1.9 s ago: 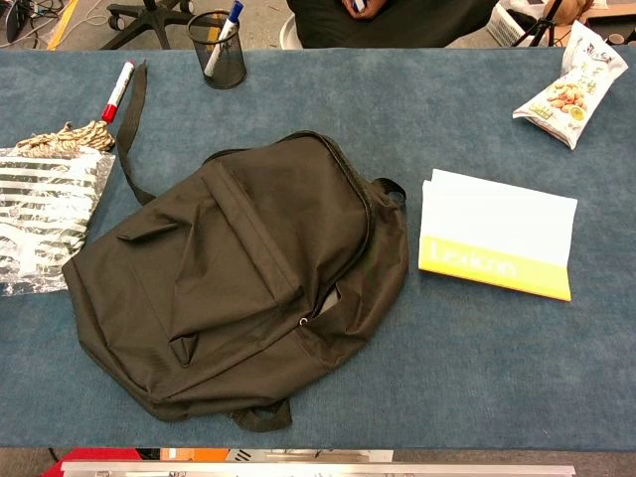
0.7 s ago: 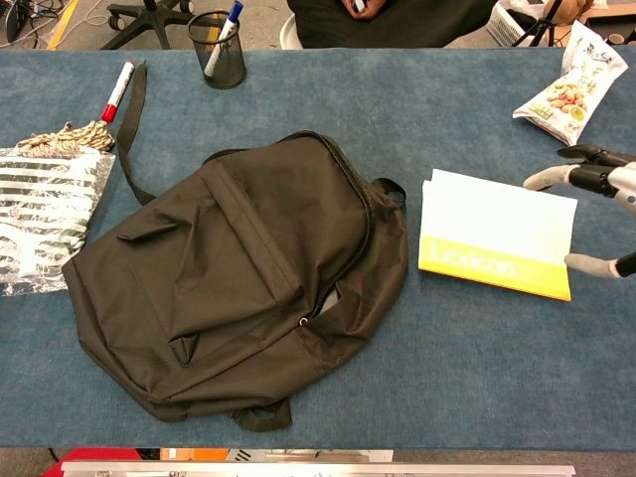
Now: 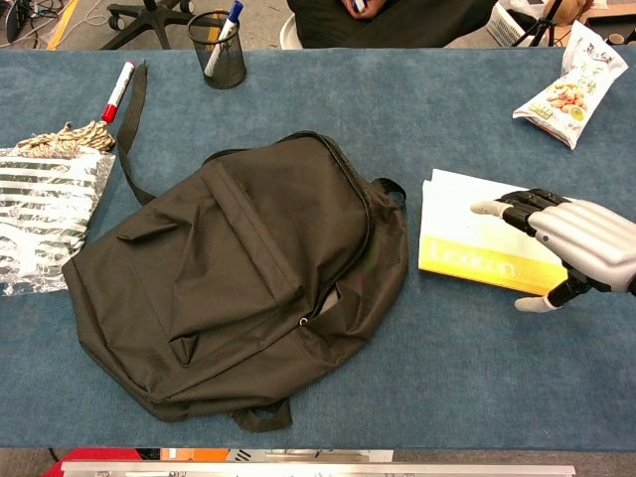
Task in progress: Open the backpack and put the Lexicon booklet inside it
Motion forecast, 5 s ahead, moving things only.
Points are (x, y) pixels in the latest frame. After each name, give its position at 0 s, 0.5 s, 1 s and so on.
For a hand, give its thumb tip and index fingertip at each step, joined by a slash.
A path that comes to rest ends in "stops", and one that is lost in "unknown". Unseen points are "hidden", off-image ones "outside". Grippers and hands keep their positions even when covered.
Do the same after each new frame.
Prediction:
white and yellow Lexicon booklet: (497, 236) (497, 236) (496, 236) (495, 224) (499, 202) (507, 183) (515, 168) (537, 169) (563, 136) (587, 101) (598, 96)
small red and white box: hidden hidden hidden hidden (471, 234) (471, 234) (472, 236) (476, 251) (477, 256) stops
left robot hand: outside outside outside outside outside outside outside outside (3, 198)/(41, 125) (78, 206)/(130, 141) (167, 226)/(238, 171)
right robot hand: (518, 304)/(473, 208) (508, 299)/(468, 209) (496, 291)/(457, 202) (489, 271)/(456, 201) (503, 229)/(470, 180) (530, 191)/(500, 158) (544, 170)/(527, 147) (566, 149)/(556, 126) (602, 104)/(594, 82) outside outside

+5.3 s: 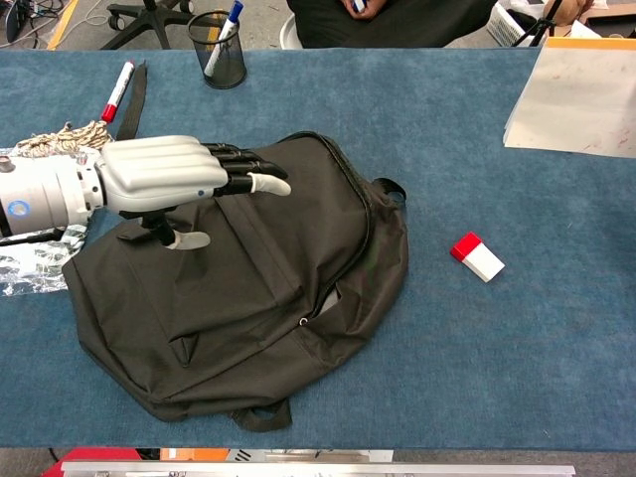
white and yellow Lexicon booklet: (599, 98) (600, 97) (600, 96) (600, 96) (603, 96) (606, 96) (609, 95) (605, 95) (573, 98) (508, 101) (442, 104)
black backpack: (238, 278) (238, 278) (238, 278) (238, 278) (238, 278) (238, 278) (238, 278) (238, 276) (233, 266) (227, 258) (225, 256)
left robot hand: (207, 240)/(287, 191) (245, 243)/(322, 203) (275, 249)/(351, 214) (295, 249)/(368, 217) (298, 241)/(366, 213) (299, 246)/(367, 218) (301, 247)/(353, 228) (294, 235)/(320, 225) (267, 208)/(290, 192) (234, 191)/(256, 174) (219, 194)/(242, 175)
right robot hand: outside outside outside outside outside outside outside outside outside (548, 70)/(539, 47) (481, 78)/(475, 55)

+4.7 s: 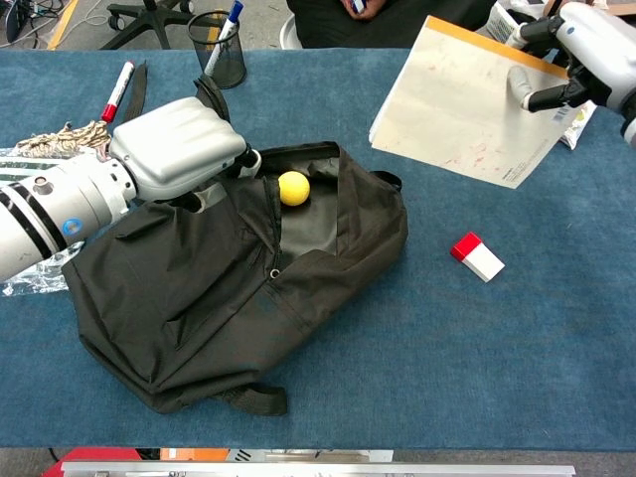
white and yellow Lexicon booklet: (481, 101) (416, 105) (385, 117) (366, 127) (326, 157) (294, 177) (287, 183) (291, 191) (278, 199) (257, 206) (249, 210)
black backpack: (226, 256) (225, 255) (225, 255) (225, 255) (224, 254) (222, 251) (221, 249) stops
left robot hand: (222, 192)/(244, 174) (218, 195)/(240, 176) (213, 197)/(235, 179) (213, 198)/(235, 181) (213, 192)/(235, 176) (215, 188)/(238, 172) (214, 181)/(237, 165) (212, 176)/(236, 159) (208, 174)/(232, 157) (199, 170)/(223, 152) (194, 168)/(219, 150)
right robot hand: (515, 72)/(507, 48) (458, 81)/(453, 60) (430, 96)/(428, 76) (410, 108)/(410, 92) (369, 138)/(370, 123) (330, 153)/(331, 137) (319, 156)/(321, 139) (325, 163)/(325, 144) (310, 171)/(309, 152) (287, 178)/(287, 160) (277, 176)/(278, 154)

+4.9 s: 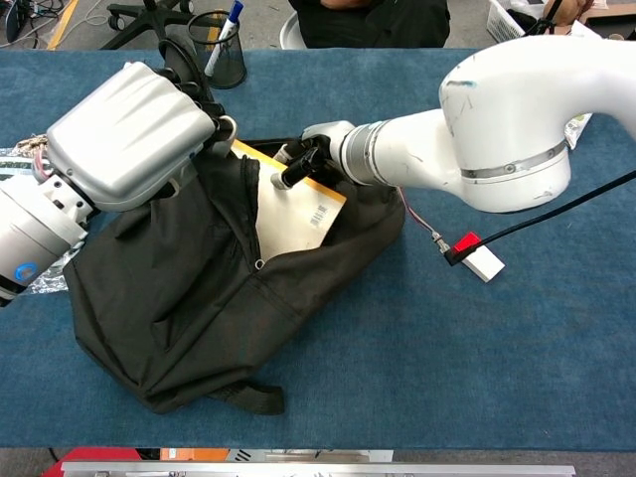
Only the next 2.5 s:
black backpack: (218, 245) (218, 245) (230, 257) (237, 268) stops
left robot hand: (194, 169)/(219, 151) (194, 166)/(219, 148) (219, 182)/(280, 106) (224, 187)/(299, 78) (164, 160)/(215, 53) (57, 88)/(86, 16)
right robot hand: (274, 179)/(275, 159) (288, 162)/(287, 132) (353, 109)/(348, 71) (414, 70)/(403, 33) (496, 65)/(475, 35) (592, 64)/(577, 17)

